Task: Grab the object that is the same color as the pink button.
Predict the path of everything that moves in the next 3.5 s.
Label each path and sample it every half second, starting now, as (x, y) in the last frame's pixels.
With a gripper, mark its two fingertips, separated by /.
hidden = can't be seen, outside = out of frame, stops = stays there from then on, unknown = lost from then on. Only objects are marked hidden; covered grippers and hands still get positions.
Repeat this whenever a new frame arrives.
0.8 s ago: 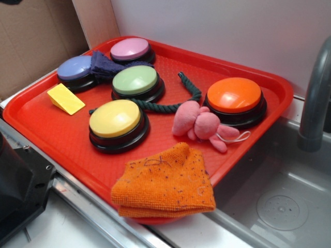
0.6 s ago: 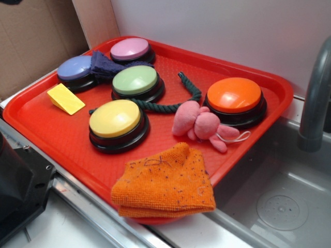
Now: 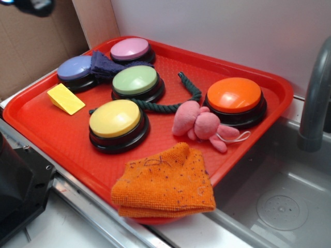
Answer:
pink plush bunny: (202, 126) (202, 126) (202, 126) (202, 125) (204, 125) (200, 121) (178, 100) (155, 79)
robot's right gripper: (22, 9)/(49, 18) (105, 46)/(136, 53) (154, 87)/(181, 97) (173, 110)/(201, 121) (188, 116)/(212, 125) (194, 122)/(212, 130) (190, 121)/(205, 128) (148, 78)/(165, 87)

